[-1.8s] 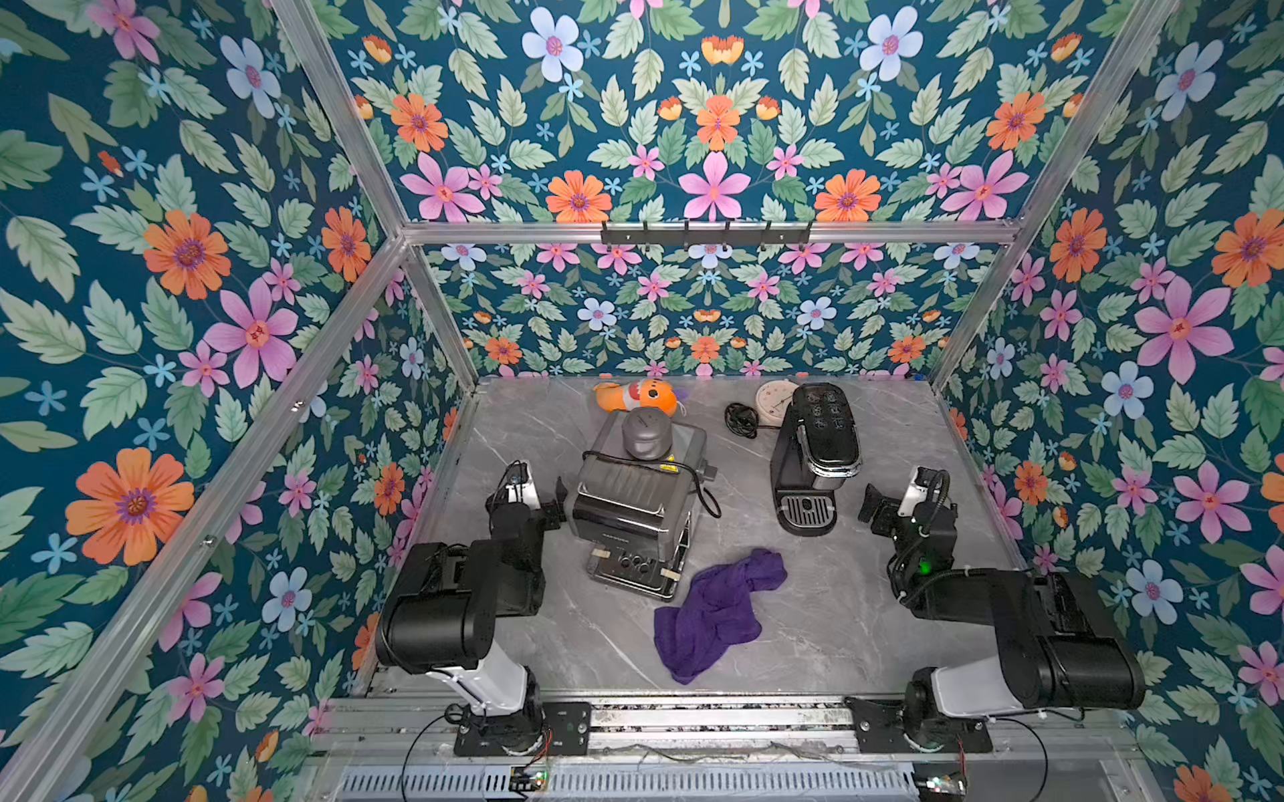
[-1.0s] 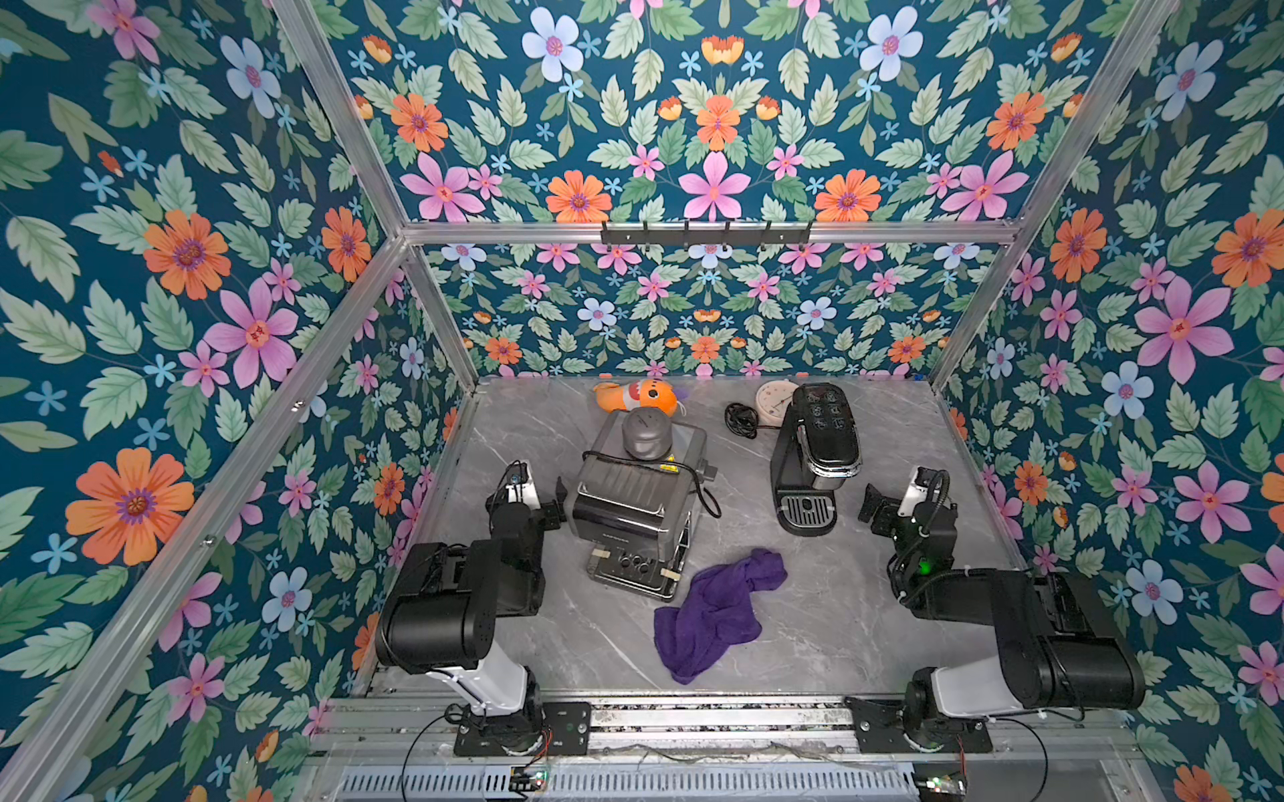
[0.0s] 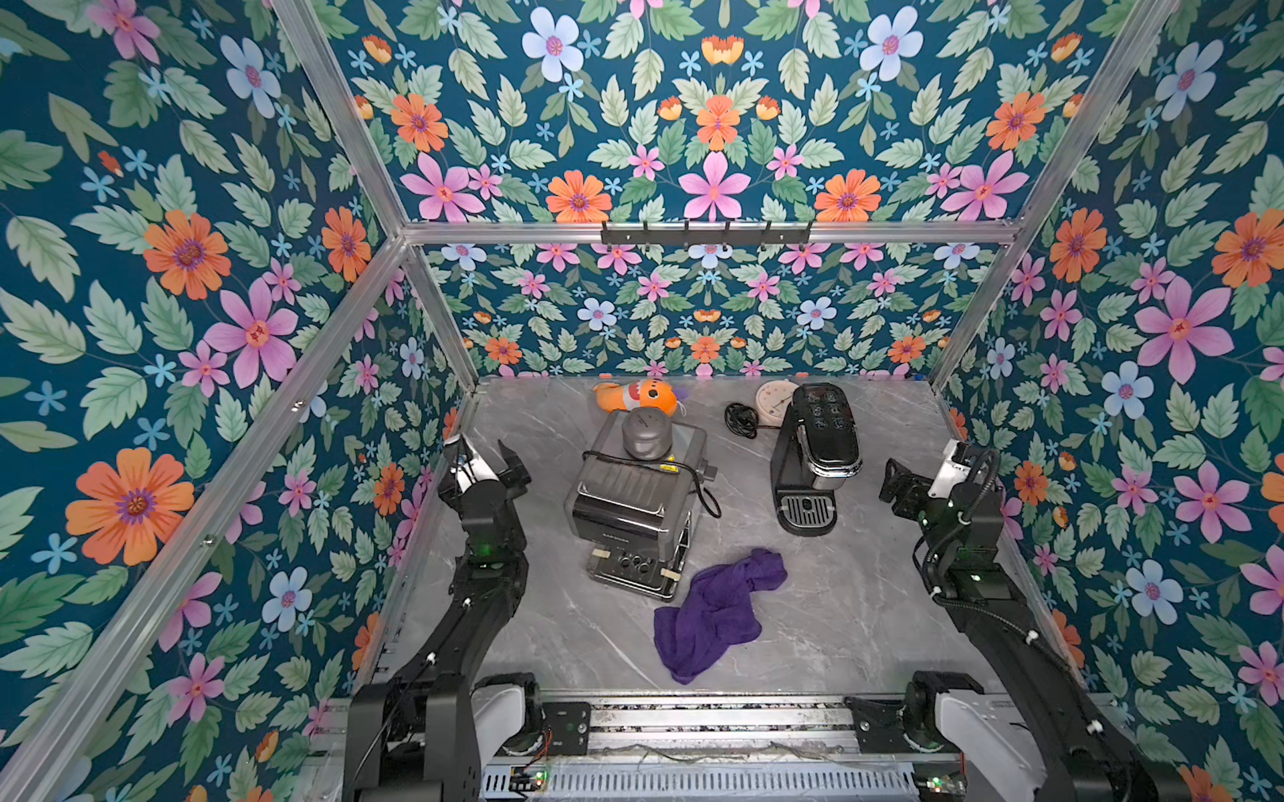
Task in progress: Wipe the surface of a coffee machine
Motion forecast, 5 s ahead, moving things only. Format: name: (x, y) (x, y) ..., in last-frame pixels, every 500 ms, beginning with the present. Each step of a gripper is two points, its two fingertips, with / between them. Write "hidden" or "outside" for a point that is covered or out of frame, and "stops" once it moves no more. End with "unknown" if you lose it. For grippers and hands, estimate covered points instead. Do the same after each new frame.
purple cloth: (714, 612) (714, 612) (714, 612) (708, 606) (701, 602) (709, 584) (724, 512) (632, 481) (594, 465) (584, 450) (590, 408)
robot's left gripper: (452, 465)/(495, 443) (472, 426)/(514, 410) (528, 453)/(564, 445) (543, 470)/(574, 458) (540, 478)/(570, 464) (542, 470)/(569, 458) (545, 458)/(571, 447) (546, 463)/(570, 451) (542, 468)/(565, 456) stops
robot's right gripper: (889, 462)/(934, 474) (820, 480)/(860, 477) (700, 611)/(741, 572) (707, 630)/(747, 598) (697, 596)/(707, 589) (727, 579)/(730, 577) (753, 507)/(756, 506) (616, 461)/(619, 458) (608, 441)/(611, 439) (584, 425)/(588, 423) (595, 388)/(599, 387)

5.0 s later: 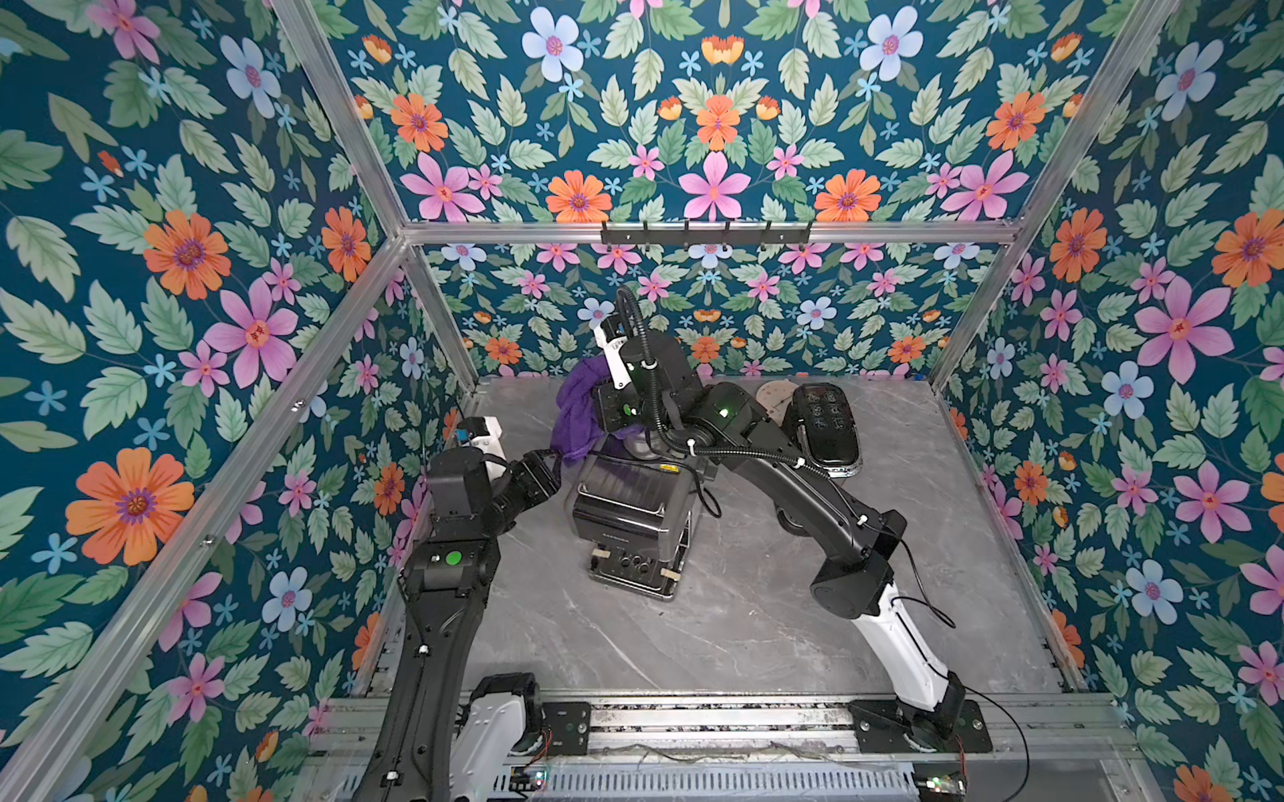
purple cloth: (588, 407) (615, 417) (640, 438) (656, 459) (614, 489) (588, 511) (616, 521) (692, 517) (687, 446) (677, 389) (657, 389)
robot's left gripper: (535, 465)/(559, 452) (542, 436)/(566, 425) (560, 433)/(581, 426) (568, 445)/(582, 437) (572, 449)/(584, 441) (563, 444)/(576, 437) (560, 444)/(572, 437) (558, 439)/(571, 431) (569, 439)/(581, 432) stops
robot's right gripper: (595, 388)/(598, 387) (627, 382)/(630, 381) (667, 433)/(670, 433) (693, 471)/(696, 470) (606, 486)/(609, 484) (577, 521)/(580, 519) (630, 555)/(633, 552) (720, 512)/(724, 511) (716, 420)/(719, 420) (673, 365)/(676, 364) (640, 382)/(643, 382)

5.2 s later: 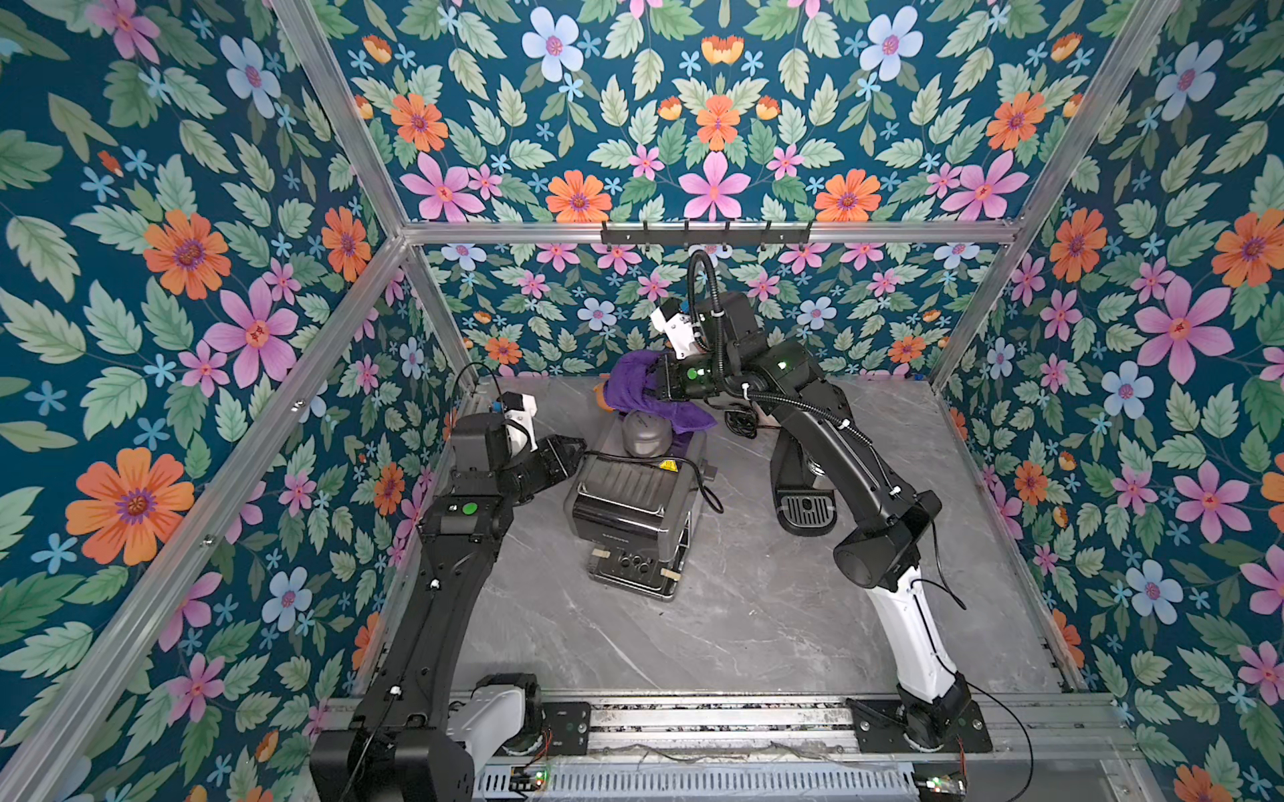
purple cloth: (652, 389) (624, 395) (612, 419) (612, 461) (617, 472) (667, 479) (689, 445) (666, 402) (658, 402) (657, 408) (665, 429)
robot's left gripper: (575, 447)/(584, 442) (573, 448)/(580, 444) (557, 444)/(564, 440) (549, 445)/(556, 441) (549, 446)/(556, 443) (551, 446)/(558, 442) (561, 442)/(568, 439) (570, 439)/(577, 435) stops
robot's right gripper: (635, 384)/(638, 384) (614, 396)/(617, 396) (599, 427)/(602, 426) (588, 468)/(591, 466) (609, 478)/(612, 476) (680, 479)/(683, 478) (712, 441)/(715, 440) (678, 385)/(680, 384) (664, 397)/(667, 397) (660, 405)/(663, 405) (690, 425)/(692, 425)

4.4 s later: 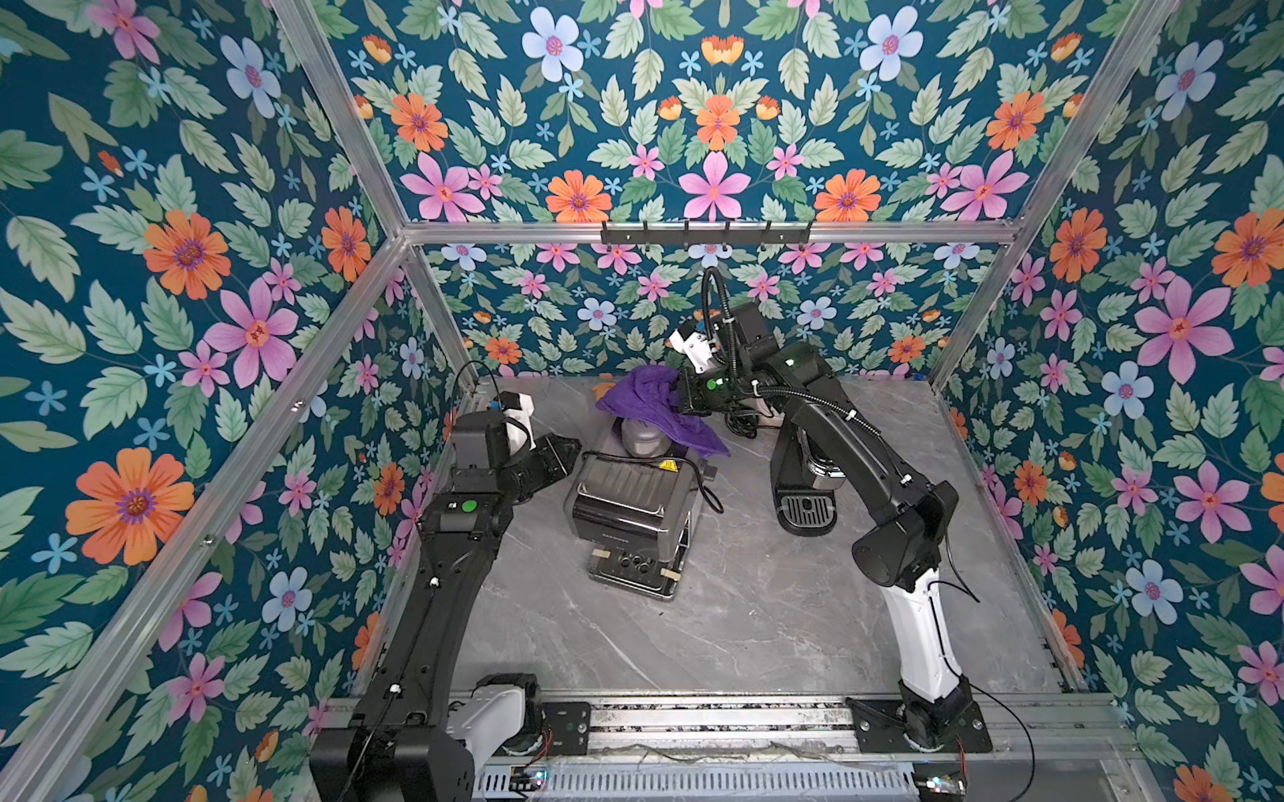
purple cloth: (656, 405) (664, 426) (672, 447) (649, 473) (580, 509) (602, 535) (630, 523) (675, 508) (698, 492) (700, 493) (717, 445)
silver coffee machine: (640, 501) (640, 501) (640, 501) (640, 501) (640, 501) (640, 501) (640, 501) (652, 510) (666, 517) stops
robot's right gripper: (659, 404)/(661, 404) (686, 421)/(689, 421) (687, 446)/(690, 445) (645, 484)/(648, 482) (573, 505)/(576, 503) (614, 534)/(616, 531) (669, 531)/(671, 528) (707, 493)/(710, 491) (704, 467)/(707, 466) (715, 469)/(718, 468) (735, 421)/(738, 420)

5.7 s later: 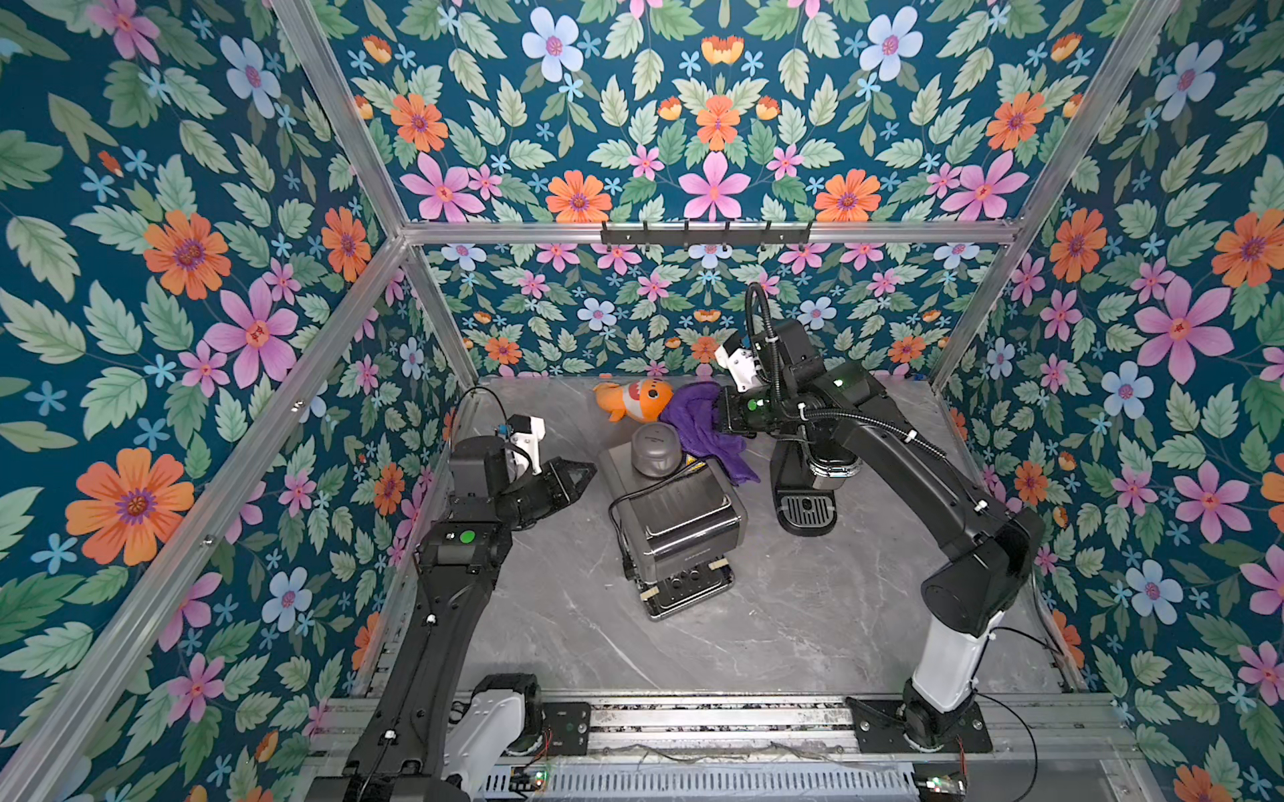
purple cloth: (706, 425) (732, 453) (685, 456) (637, 458) (621, 450) (627, 436) (653, 444) (671, 461) (647, 493) (662, 518) (673, 481)
robot's left gripper: (590, 469)/(594, 466) (593, 467)/(597, 464) (584, 438)/(589, 436) (578, 457)/(583, 455) (574, 462)/(578, 460) (574, 463)/(578, 461) (575, 466)/(579, 464) (576, 463)/(580, 461) (575, 459)/(579, 457) (572, 453)/(576, 451) (570, 431)/(578, 428)
robot's right gripper: (704, 421)/(706, 421) (738, 460)/(741, 460) (749, 453)/(752, 452) (624, 440)/(628, 438) (613, 433)/(616, 431) (641, 409)/(644, 408) (686, 422)/(689, 421) (701, 454)/(705, 453) (624, 493)/(626, 491) (694, 511)/(696, 508) (723, 511)/(725, 508)

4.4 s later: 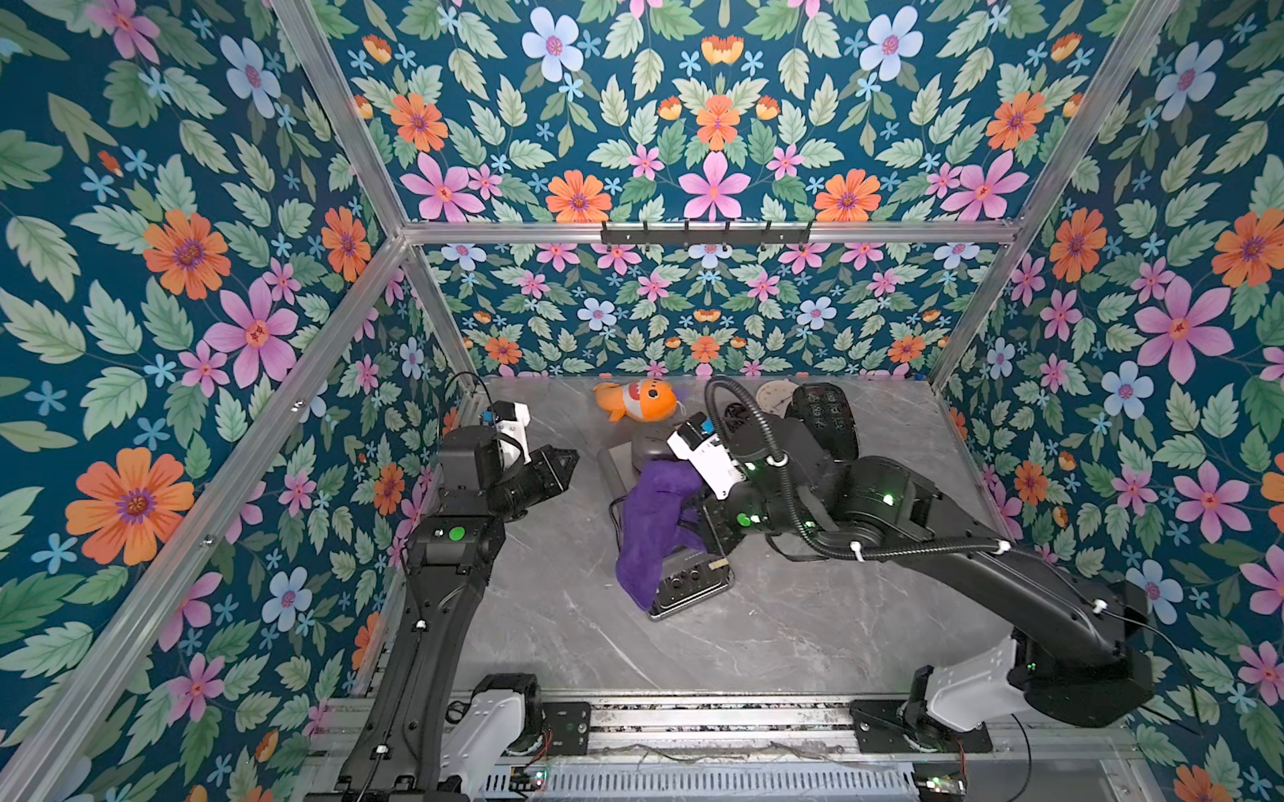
purple cloth: (660, 525) (671, 488) (682, 451) (688, 421) (675, 423) (662, 428) (651, 444) (637, 461) (620, 479) (603, 498) (603, 500)
robot's left gripper: (573, 455)/(577, 453) (568, 441)/(574, 439) (601, 420)/(614, 424) (637, 420)/(644, 439) (640, 400)/(656, 425) (638, 408)/(652, 433) (635, 416)/(635, 417) (631, 432)/(633, 434) (612, 434)/(615, 434) (585, 458)/(588, 458) (598, 479)/(601, 478)
robot's right gripper: (675, 511)/(677, 509) (729, 513)/(731, 511) (714, 433)/(717, 431) (692, 390)/(693, 389) (656, 401)/(656, 401) (642, 419)/(643, 418) (631, 446)/(632, 445) (643, 458)/(649, 456) (672, 449)/(689, 440) (687, 438)/(711, 431) (686, 493)/(707, 487)

